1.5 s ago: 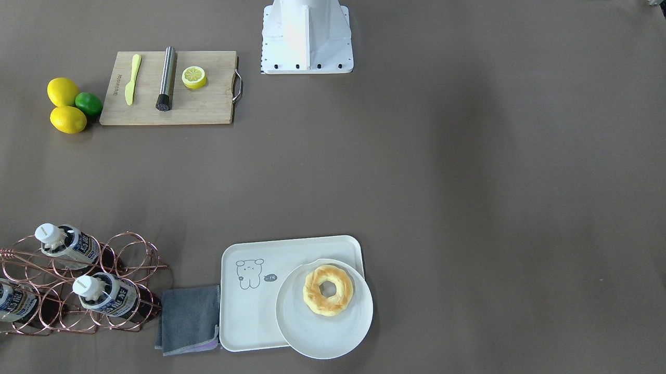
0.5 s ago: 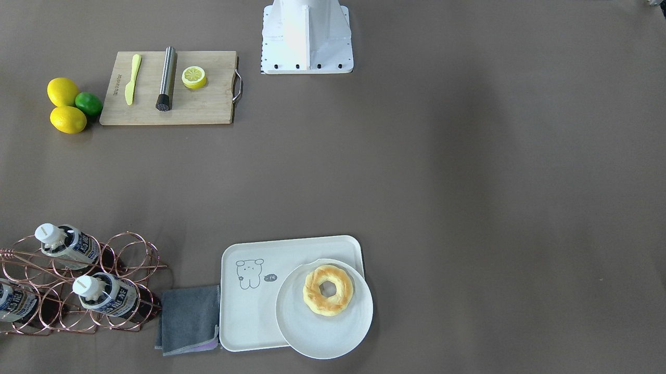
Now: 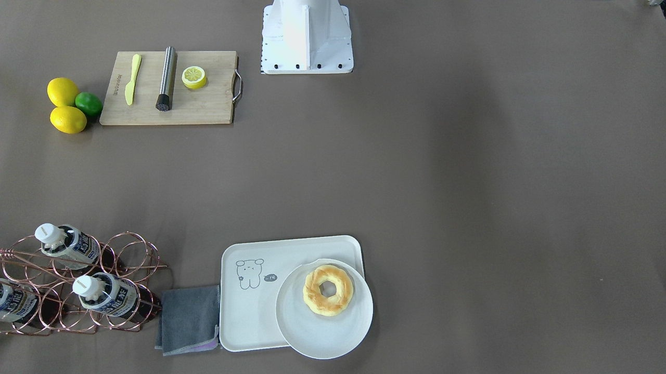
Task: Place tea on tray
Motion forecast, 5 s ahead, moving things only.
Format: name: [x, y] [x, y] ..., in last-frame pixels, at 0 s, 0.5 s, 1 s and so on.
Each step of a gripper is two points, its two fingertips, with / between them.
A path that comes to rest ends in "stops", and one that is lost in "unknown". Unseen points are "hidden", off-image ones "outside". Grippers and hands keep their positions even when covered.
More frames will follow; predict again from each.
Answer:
robot's right gripper: outside outside outside outside [30, 168]/outside [75, 198]/[21, 204] [79, 218]/[27, 224] [76, 225]/[36, 230] [70, 227]/[34, 232] [68, 230]/[35, 233] [66, 232]/[36, 235]

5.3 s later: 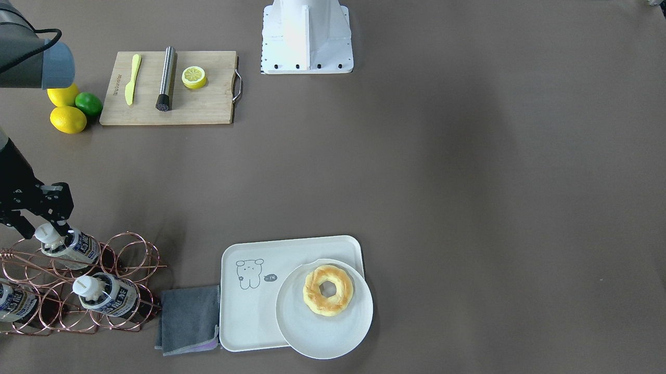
tea bottle with white cap: [76, 249] [79, 249] [87, 239] [96, 228] [134, 218] [194, 201] [246, 177] [297, 154] [299, 156] [301, 158] [303, 160]
robot's right gripper: [64, 236]/[42, 237] [39, 237]/[19, 238] [2, 228]/outside [28, 210]/[4, 210] [121, 199]/[99, 199] [218, 165]/[199, 165] [279, 142]/[262, 141] [299, 131]/[283, 131] [303, 132]/[288, 132] [307, 133]/[291, 133] [322, 132]/[280, 133]

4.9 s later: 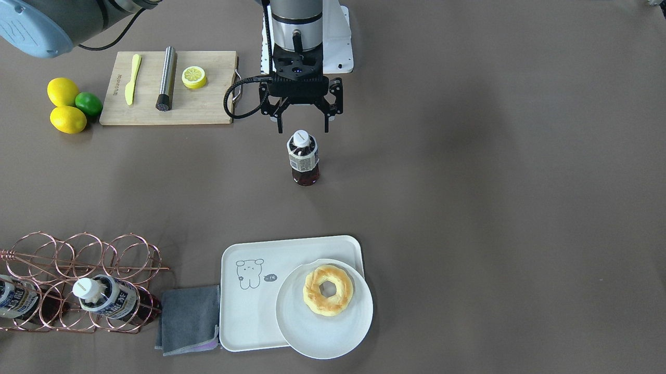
tea bottle with white cap: [303, 160] [303, 158] [304, 156] [304, 156] [304, 156] [304, 156] [304, 156] [304, 156] [303, 156] [297, 157] [284, 165]
robot's left gripper: outside outside/[661, 124] [574, 151]/[530, 137] [418, 135]/[372, 127] [343, 126]/[297, 123] [325, 125]/[281, 123] [325, 131]/[285, 131] [320, 133]/[286, 133] [308, 135]/[293, 135] [302, 125]/[285, 125] [273, 153]/[253, 155]
robot's right gripper: [322, 132]/[282, 133] [286, 149]/[236, 151] [174, 173]/[121, 178] [66, 181]/[11, 191] outside outside outside outside stops

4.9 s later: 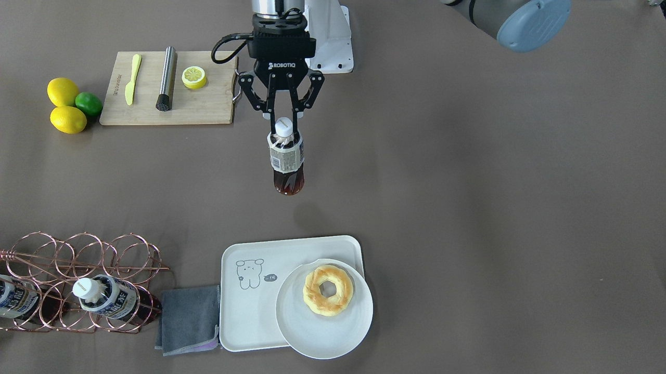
tea bottle with white cap: [286, 159] [267, 212] [248, 264] [244, 286] [248, 285] [249, 280] stops
robot's left gripper: [278, 148]/[259, 149] [237, 213]/[216, 216] [231, 258]/[210, 262] [243, 273]/[223, 277] [243, 270]/[224, 273] [240, 267]/[221, 270] [244, 261]/[202, 264] [255, 241]/[194, 244] [387, 198]/[335, 195] [539, 182]/[487, 175] outside

